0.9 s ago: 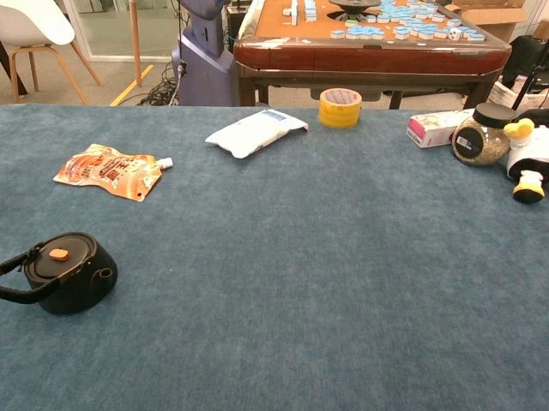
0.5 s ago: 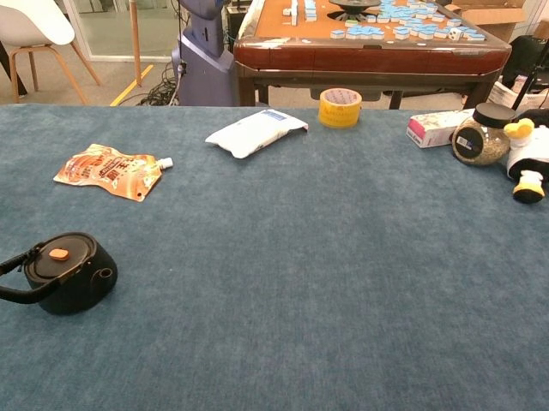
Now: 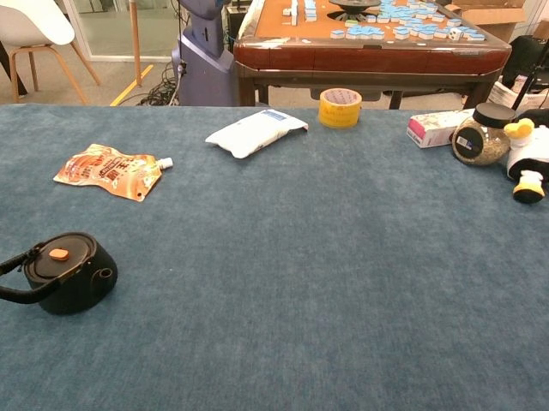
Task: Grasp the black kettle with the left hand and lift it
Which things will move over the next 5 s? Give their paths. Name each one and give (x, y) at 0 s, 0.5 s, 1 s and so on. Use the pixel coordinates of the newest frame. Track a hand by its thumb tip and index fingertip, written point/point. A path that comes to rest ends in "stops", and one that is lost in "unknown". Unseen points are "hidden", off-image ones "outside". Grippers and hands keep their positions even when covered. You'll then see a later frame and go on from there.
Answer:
black kettle: (65, 273) (65, 273) (65, 273) (77, 255) (87, 243) (89, 241) (88, 241) (88, 242) (88, 244) (87, 249) (87, 252)
left robot hand: outside (0, 304)/(16, 219) (12, 297)/(62, 222) (26, 273)/(71, 205) (32, 263)/(76, 198) (14, 290)/(59, 226) (17, 308)/(59, 247) (22, 318)/(62, 257) (28, 326)/(60, 271) (38, 323)/(39, 289) (47, 320)/(18, 290)

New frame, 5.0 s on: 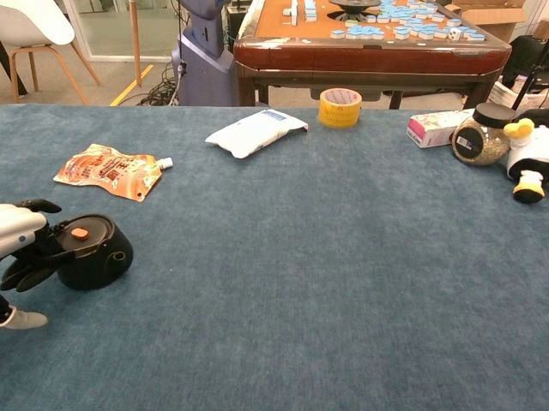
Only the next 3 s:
black kettle: (87, 252) (71, 259) (51, 260) (31, 247) (25, 233) (25, 229) (22, 228)
left robot hand: (47, 320)/(18, 290) (74, 276)/(41, 254) (76, 235)/(35, 227) (57, 196)/(13, 201) (45, 180)/(6, 187) (40, 187)/(13, 188) (39, 190)/(15, 190)

